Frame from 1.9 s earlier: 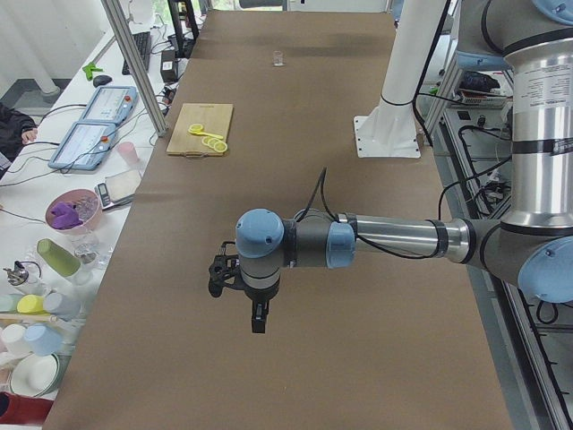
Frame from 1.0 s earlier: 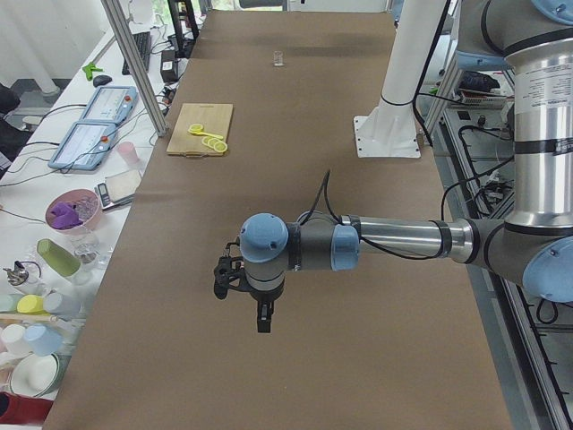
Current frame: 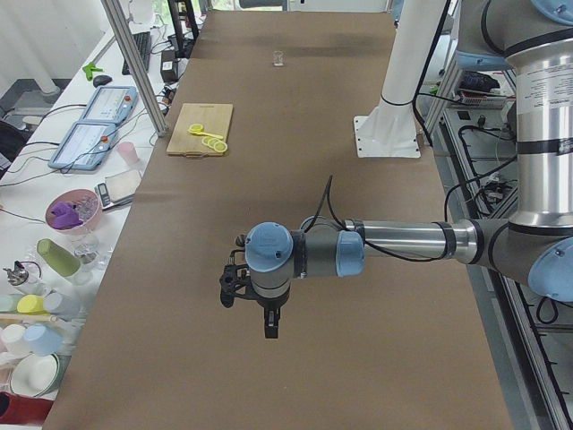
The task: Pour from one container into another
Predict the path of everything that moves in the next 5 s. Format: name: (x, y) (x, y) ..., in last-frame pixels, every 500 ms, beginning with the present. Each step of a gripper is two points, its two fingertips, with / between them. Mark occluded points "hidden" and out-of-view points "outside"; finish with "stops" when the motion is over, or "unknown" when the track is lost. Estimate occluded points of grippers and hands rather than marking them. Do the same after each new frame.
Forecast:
robot's left gripper: (273, 330)/(275, 295) (273, 329)/(275, 294) (267, 326)/(270, 291) (259, 317)/(263, 283) (245, 292)/(250, 259) (230, 260)/(236, 231) (229, 231)/(233, 204) (229, 214)/(232, 190) (238, 212)/(238, 191) (250, 227)/(249, 205) (252, 236)/(249, 214)
robot's right gripper: (302, 3)/outside (303, 3)/outside (302, 3)/outside (303, 3)/outside (303, 3)/outside (302, 3)/outside (302, 4)/outside (302, 4)/outside (301, 6)/outside (302, 10)/(298, 4) (301, 16)/(294, 10)

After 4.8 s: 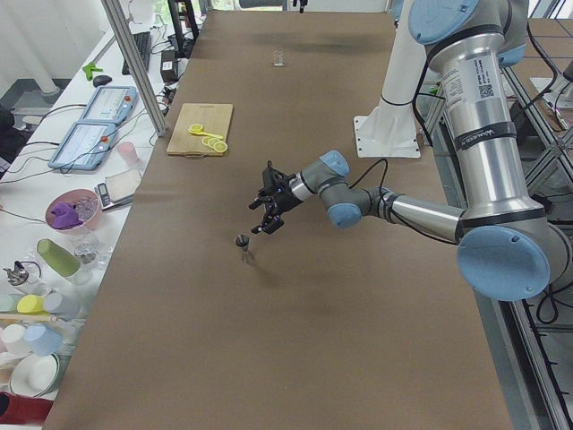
robot's left gripper: (253, 232)/(250, 210) (251, 241)/(247, 219) (248, 244)/(244, 222) (248, 244)/(244, 222) (251, 250)/(246, 228) (252, 257)/(247, 235) (253, 258)/(248, 236) (252, 259)/(247, 237) (248, 261)/(242, 240) (245, 260)/(240, 240) (242, 256)/(238, 244)
robot's right gripper: (301, 13)/(295, 7) (300, 21)/(291, 16) (297, 32)/(287, 27) (286, 47)/(276, 42) (283, 54)/(274, 49) (284, 58)/(274, 53) (284, 60)/(273, 56) (283, 60)/(272, 55) (282, 59)/(270, 53) (282, 62)/(271, 57) (283, 64)/(272, 58)

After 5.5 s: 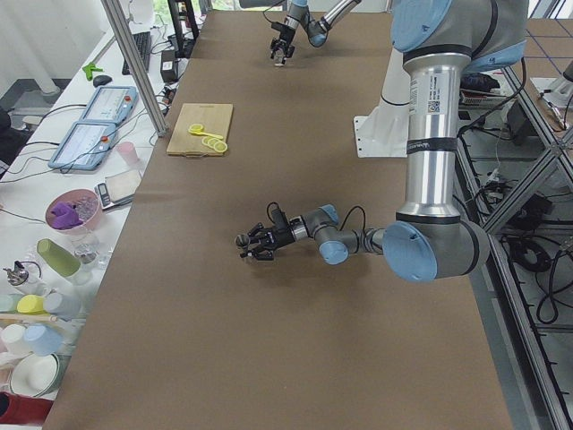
steel jigger: (244, 248) (244, 243) (244, 238) (246, 230) (251, 211) (256, 192) (261, 170) (266, 147) (269, 128) (269, 117) hidden
small clear glass beaker: (278, 58) (278, 58) (278, 58) (278, 58) (274, 59) (271, 59) (269, 61) (268, 63) (268, 65) (271, 65) (274, 66)
robot's left gripper: (241, 256)/(238, 247) (240, 255)/(238, 249) (240, 251)/(238, 246) (241, 237)/(240, 232) (242, 217)/(241, 212) (252, 195)/(252, 190) (262, 175)/(263, 171) (266, 153)/(268, 150) (266, 129)/(270, 127) (265, 116)/(270, 116) (263, 115)/(268, 115)
robot's right gripper: (282, 64)/(272, 59) (281, 65)/(273, 60) (281, 65)/(273, 61) (280, 64)/(274, 61) (280, 64)/(273, 61) (274, 66)/(267, 63) (268, 73)/(260, 71) (269, 72)/(261, 70) (273, 73)/(264, 71) (277, 74)/(268, 72) (280, 76)/(270, 74)

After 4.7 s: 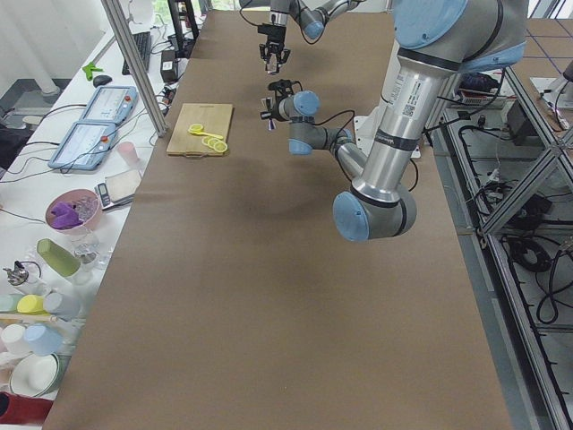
small clear glass beaker: (272, 65) (275, 67) (278, 68) (280, 69) (281, 70) (282, 72) (284, 73) (288, 74) (290, 75) stops
robot's left gripper: (263, 115)/(268, 114) (262, 116)/(266, 116) (261, 114)/(265, 114) (263, 109)/(268, 109) (272, 106)/(277, 106) (281, 104)/(285, 104) (283, 103)/(288, 104) stops
robot's right gripper: (279, 75)/(269, 73) (282, 76)/(272, 74) (287, 76)/(278, 75) (286, 79)/(277, 77) (285, 81)/(275, 79) (287, 82)/(278, 80) (291, 83)/(282, 81) (295, 85)/(285, 83) (296, 85)/(287, 83) (300, 86)/(291, 85) (302, 84)/(292, 84)

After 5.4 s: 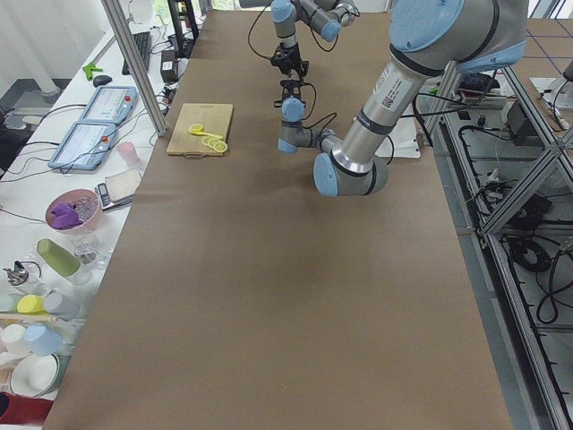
small clear glass beaker: (294, 75) (293, 75) (292, 75) (292, 75) (292, 75) (292, 75) (291, 71) (290, 67) (290, 61) (289, 53) (288, 44)
robot's left gripper: (288, 103)/(292, 103) (288, 103)/(292, 103) (288, 102)/(292, 102) (288, 102)/(293, 102) (288, 102)/(293, 102) (288, 102)/(293, 102) (288, 102)/(293, 102) (288, 101)/(293, 101) (289, 96)/(293, 97) (287, 90)/(291, 90) (282, 89)/(286, 90)
robot's right gripper: (302, 84)/(293, 83) (301, 84)/(292, 83) (301, 84)/(292, 83) (301, 84)/(292, 82) (301, 84)/(292, 82) (301, 83)/(292, 81) (301, 80)/(291, 79) (298, 76)/(289, 75) (296, 69)/(287, 67) (293, 61)/(284, 59) (293, 52)/(284, 50)

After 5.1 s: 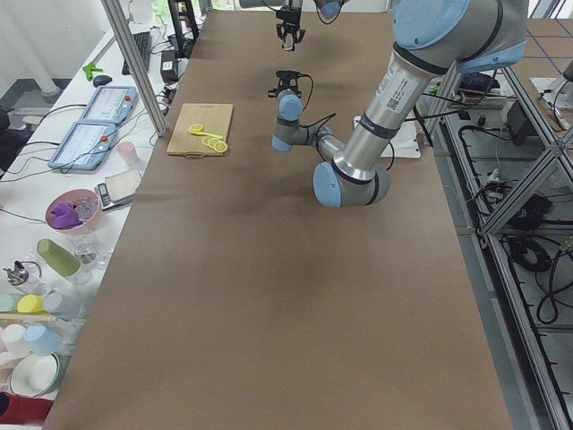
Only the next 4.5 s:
steel jigger: hidden hidden (275, 107) (274, 114) (272, 127) (269, 140) (264, 152) (260, 163) (254, 163) (251, 161)
small clear glass beaker: (288, 43) (285, 40) (283, 40) (284, 43) (281, 47) (278, 50) (278, 53) stops
robot's left gripper: (281, 91)/(286, 91) (274, 100)/(279, 100) (272, 111)/(277, 110) (269, 120)/(273, 118) (266, 132)/(269, 130) (265, 146)/(267, 143) (261, 158)/(263, 155) (253, 169)/(254, 166) (248, 167)/(249, 163) (244, 172)/(244, 168)
robot's right gripper: (293, 51)/(284, 49) (288, 45)/(280, 41) (287, 48)/(280, 45) (285, 52)/(279, 49) (282, 55)/(276, 51) (279, 57)/(273, 54) (278, 59)/(272, 56) (280, 62)/(273, 59) stops

